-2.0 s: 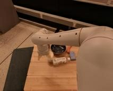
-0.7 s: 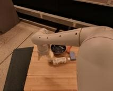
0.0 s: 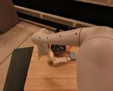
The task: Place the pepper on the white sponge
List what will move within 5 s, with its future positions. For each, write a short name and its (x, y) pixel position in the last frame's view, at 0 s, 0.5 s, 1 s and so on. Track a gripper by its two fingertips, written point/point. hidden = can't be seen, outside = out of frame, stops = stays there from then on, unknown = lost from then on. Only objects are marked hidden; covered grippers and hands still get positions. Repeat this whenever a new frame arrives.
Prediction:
robot's right gripper: (40, 60)/(51, 59) (41, 56)/(52, 54) (49, 45)/(60, 44) (50, 45)/(61, 44) (64, 40)/(75, 41) (70, 38)/(80, 40) (72, 39)/(81, 41) (73, 39)/(83, 40) (69, 41)/(77, 42) (72, 43)/(80, 43) (71, 43)/(79, 41)

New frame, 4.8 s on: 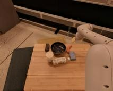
red chili pepper: (69, 49) (69, 49) (69, 49) (69, 49) (70, 49) (70, 46) (72, 43) (74, 43) (74, 47) (74, 51) (74, 55)
robot's right gripper: (71, 43)/(79, 41) (70, 45)/(78, 43) (67, 47)/(75, 46) (66, 48)/(73, 47) (68, 49)/(72, 48) (70, 47)/(70, 47) (70, 40)/(71, 40) (73, 41)/(73, 41) (73, 46)/(74, 46) (73, 50)/(74, 50) (73, 54)/(74, 54)

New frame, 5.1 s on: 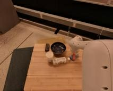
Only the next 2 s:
red chili pepper: (74, 56) (73, 57) (73, 57) (72, 56) (72, 56)
robot's right gripper: (73, 54)/(74, 54) (71, 54)/(76, 55) (68, 54)/(78, 55) stops

